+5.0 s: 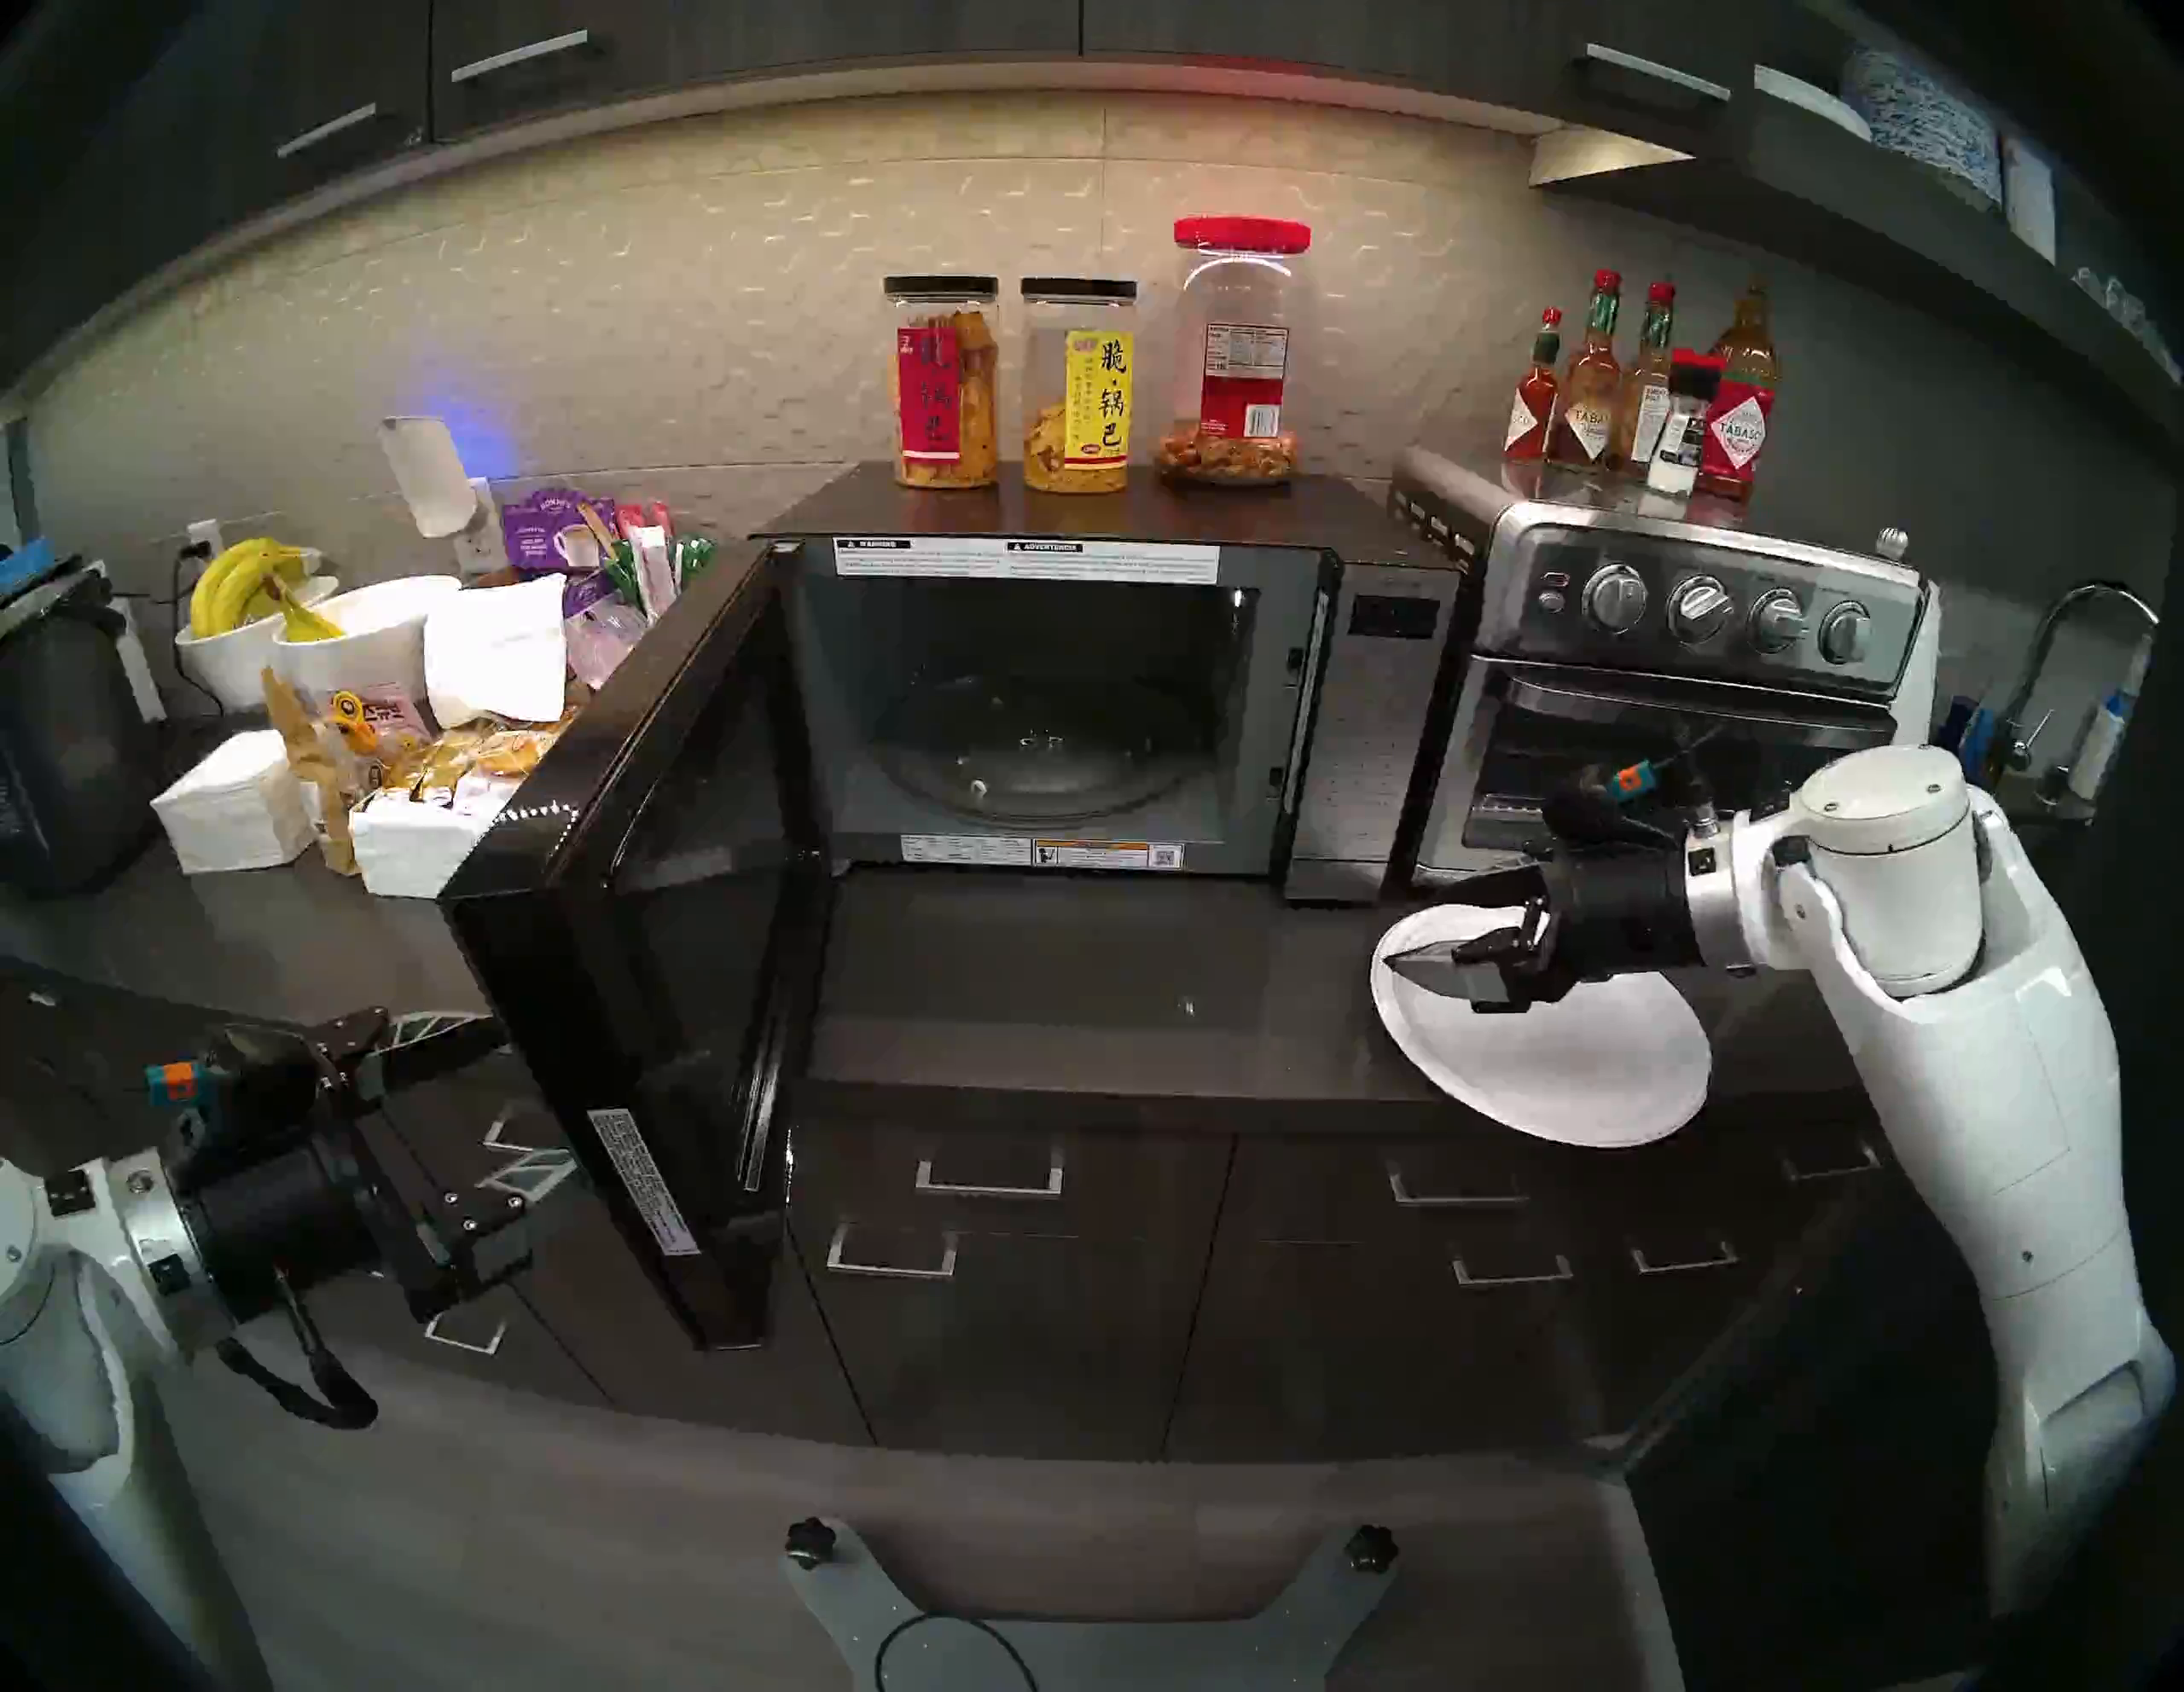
robot's right gripper: (1444, 904)/(1399, 967) (1537, 917)/(1496, 975) (1581, 925)/(1544, 984) (1640, 937)/(1595, 989) (1650, 939)/(1601, 988) (1683, 957)/(1648, 1019) (1716, 1003)/(1699, 1083) (1718, 1056)/(1709, 1146) (1696, 1084)/(1690, 1180) (1693, 1099)/(1689, 1198) (1684, 1107)/(1678, 1211)

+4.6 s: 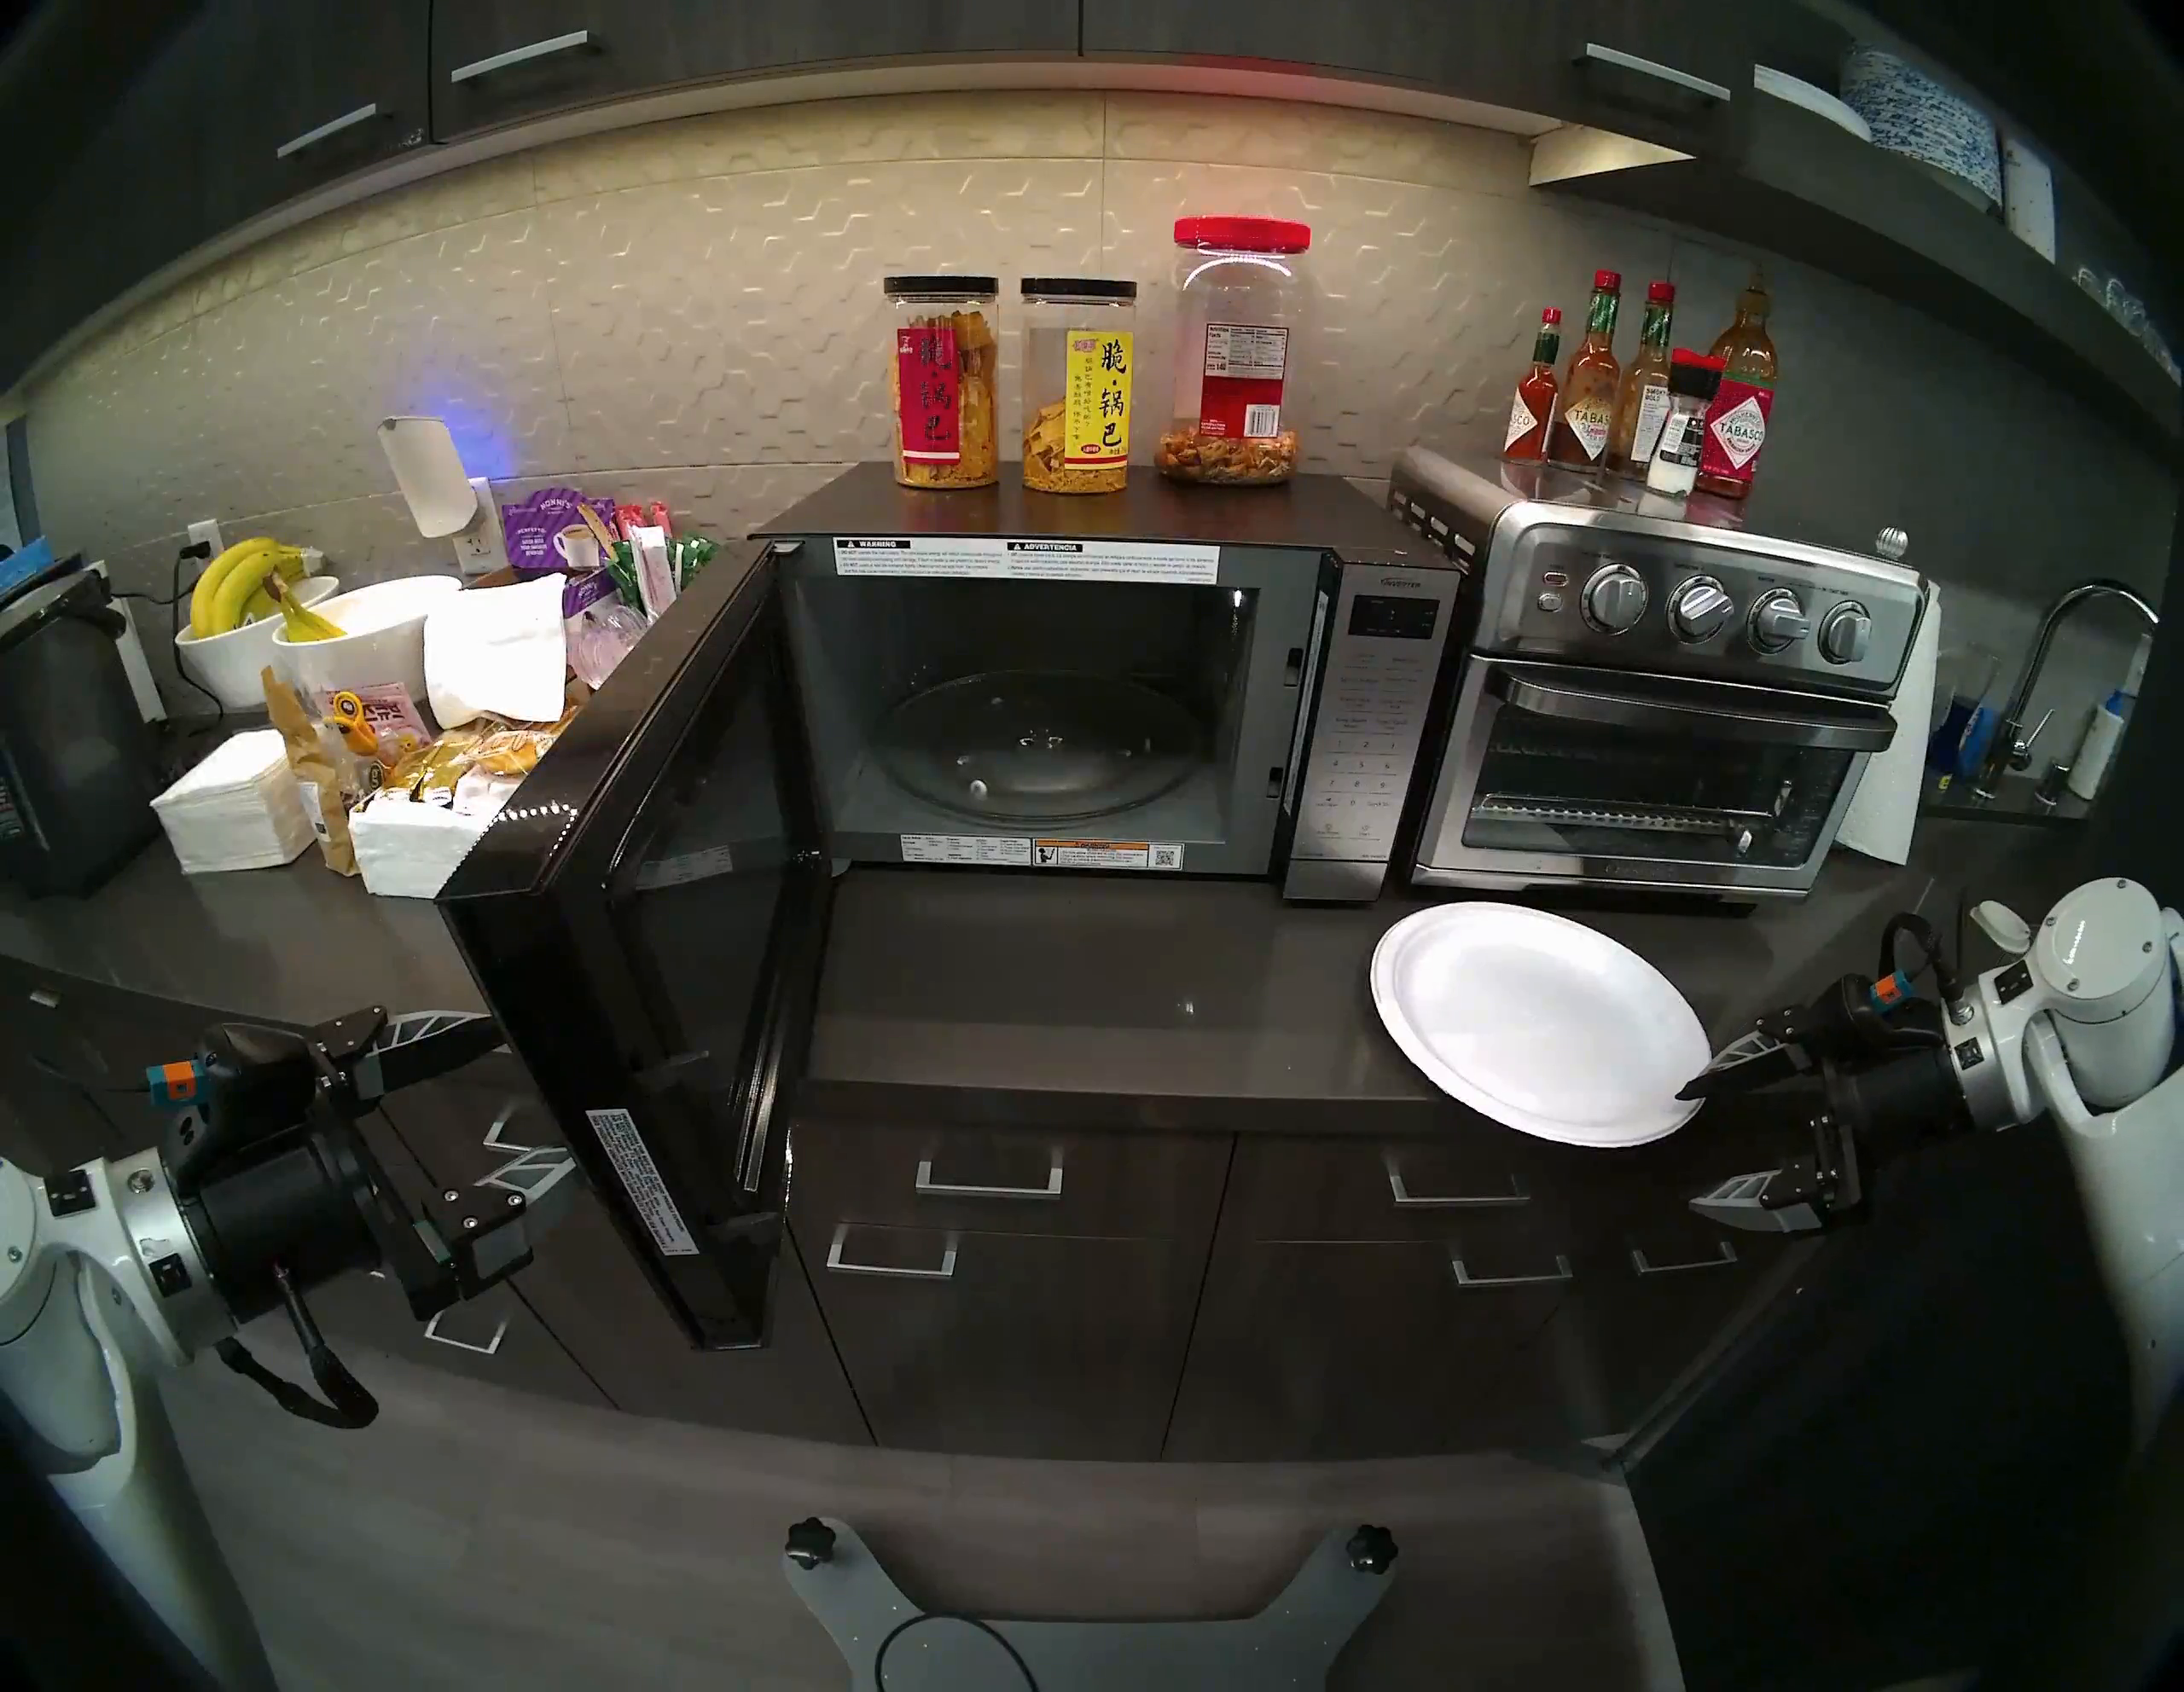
robot's right gripper: (1690, 1100)/(1685, 1201) (1681, 1109)/(1675, 1214) (1675, 1111)/(1668, 1216) (1642, 1113)/(1631, 1219) (1631, 1097)/(1613, 1200) (1628, 1085)/(1608, 1189) (1619, 1096)/(1601, 1200) (1604, 1105)/(1585, 1209) (1597, 1101)/(1576, 1204) (1595, 1107)/(1578, 1186) (1590, 1125)/(1582, 1162)

